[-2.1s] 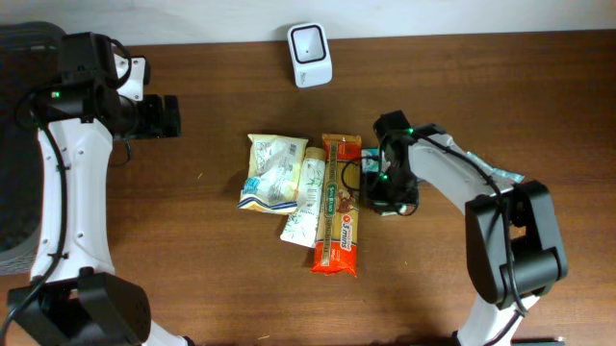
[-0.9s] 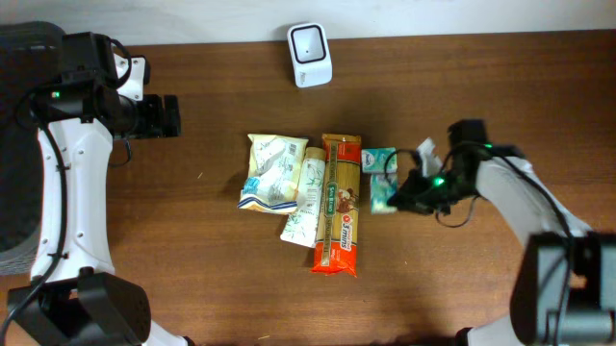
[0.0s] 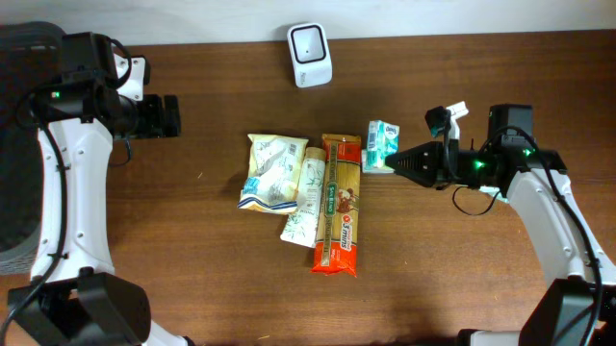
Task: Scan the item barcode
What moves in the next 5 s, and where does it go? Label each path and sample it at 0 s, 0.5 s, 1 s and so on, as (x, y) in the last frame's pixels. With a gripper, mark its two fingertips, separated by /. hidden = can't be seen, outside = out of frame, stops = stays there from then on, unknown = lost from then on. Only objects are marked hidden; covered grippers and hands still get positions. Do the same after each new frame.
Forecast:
small teal tissue pack: (382, 144) hidden hidden hidden (439, 110) (472, 151) (464, 146) (460, 143) (460, 143) hidden (460, 143)
small teal tissue pack: (379, 161) (379, 161) (379, 161) (379, 161) (379, 161) (379, 161) (379, 161) (386, 166) (405, 174) (395, 160) (368, 114)
right gripper: (385, 161)/(390, 165) (349, 95)/(358, 96) (331, 49)/(342, 45) (387, 77)/(394, 70) (443, 121)/(450, 118) (454, 159)/(469, 167) (400, 153)/(418, 160) (372, 158)/(395, 164) (398, 170)/(413, 168) (393, 171)/(398, 165) (366, 130)/(374, 137)

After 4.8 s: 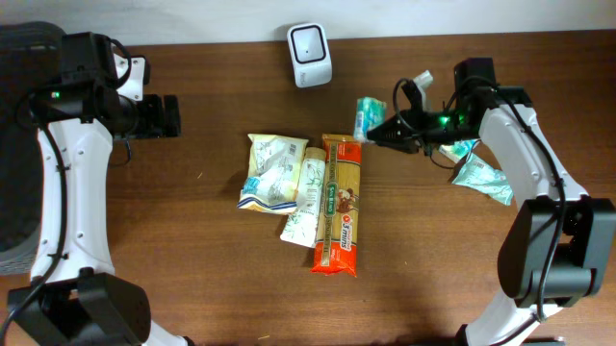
small teal tissue pack: (369, 119) (367, 107) (357, 128) hidden hidden (463, 102) (470, 112) (482, 130) (494, 148) (499, 155) (499, 155)
orange spaghetti packet: (338, 205) (338, 205) (338, 205) (338, 205) (338, 205) (338, 205) (338, 206) (338, 208) (338, 211) (355, 213) (379, 215)
right gripper: (367, 135)/(374, 141) (365, 124)/(372, 131) (357, 143)/(364, 149) (336, 88)/(346, 87) (363, 61)/(378, 59) (427, 94)/(446, 96) (430, 126)/(450, 129) (394, 158)/(412, 159) (357, 189)/(373, 188) (339, 203)/(363, 199) (344, 201)/(379, 196)

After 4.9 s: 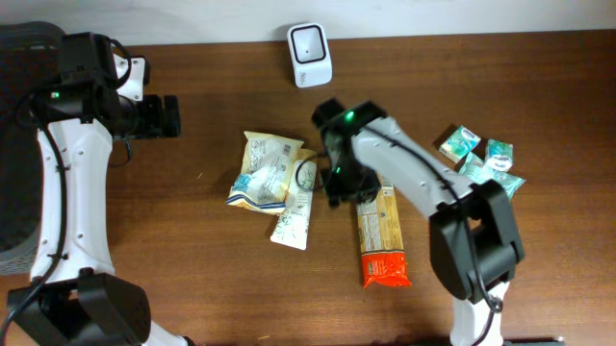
orange spaghetti packet: (379, 215) (379, 215) (378, 216) (376, 216) (360, 217) (343, 217) (339, 204) (337, 190) (333, 163) (321, 96) (319, 36)
pale yellow snack bag: (265, 172) (265, 172) (265, 172) (265, 172) (265, 172) (265, 172) (261, 172) (256, 172) stops
right gripper: (333, 204)/(370, 197) (417, 183)/(441, 189) (408, 205)/(427, 213) (384, 233)/(400, 242) (352, 249)/(371, 251) (317, 264)/(341, 257) (320, 251)/(339, 242) (329, 234)/(342, 224) (330, 208)/(340, 203) (315, 137)/(327, 141) (315, 46)/(330, 42)

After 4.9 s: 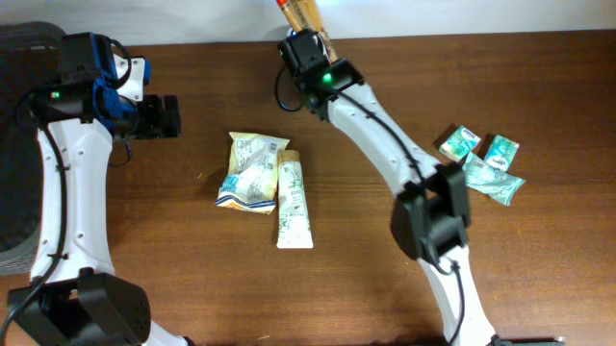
orange spaghetti packet: (316, 29) (329, 55) (420, 68) (482, 144) (495, 160) stops
white tube with gold cap: (293, 200) (293, 200) (293, 200) (293, 200) (293, 200) (295, 199) (305, 195) (309, 165) (338, 202) (338, 202) (331, 210)
right gripper: (312, 40)/(327, 37) (322, 63)/(338, 59) (408, 99)/(424, 105) (463, 164)/(496, 170) (368, 213)/(396, 208) (266, 247)/(286, 227) (287, 239)/(313, 195) (322, 183)/(330, 176) (344, 208)/(358, 200) (329, 205)/(348, 199) (329, 216)/(346, 207)

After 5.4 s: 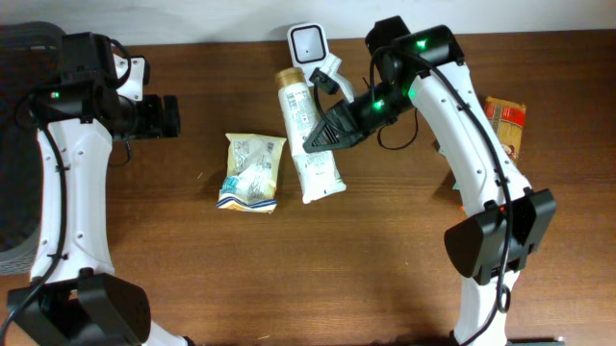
small teal tissue pack: hidden (458, 143) (458, 143) (458, 143) (458, 143) (456, 143) (448, 137) (444, 134) stops
white tube with gold cap: (307, 136) (314, 50) (337, 43) (315, 51) (398, 97) (459, 154) (456, 173) stops
pale yellow snack bag: (251, 173) (251, 173) (251, 173) (251, 173) (251, 173) (251, 173) (251, 173) (251, 173) (250, 174) (254, 184) (265, 206)
right gripper: (305, 146)/(316, 145) (306, 77)/(320, 75) (332, 46)/(346, 54) (314, 56)/(327, 54) (391, 103)/(408, 101) (456, 151)/(474, 156) (462, 148)/(487, 156) (358, 136)/(391, 145) (241, 172)/(269, 174) (254, 188)/(291, 187) (309, 182)/(346, 180)

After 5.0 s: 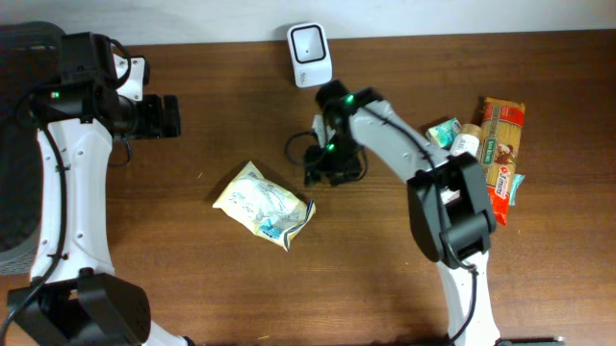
pale yellow snack bag: (265, 206) (265, 207) (269, 214) (274, 226) (280, 239) (284, 239) (292, 229) (296, 224) (299, 219) (308, 201) (299, 203)
right gripper: (309, 182)/(346, 180) (271, 181)/(307, 176) (254, 206)/(293, 200) (258, 203)/(293, 194) (261, 200)/(293, 188) (253, 224)/(289, 216) (305, 190)/(357, 187) (334, 196)/(388, 200) (310, 235)/(350, 242) (330, 210)/(342, 211) (323, 205)/(336, 206)

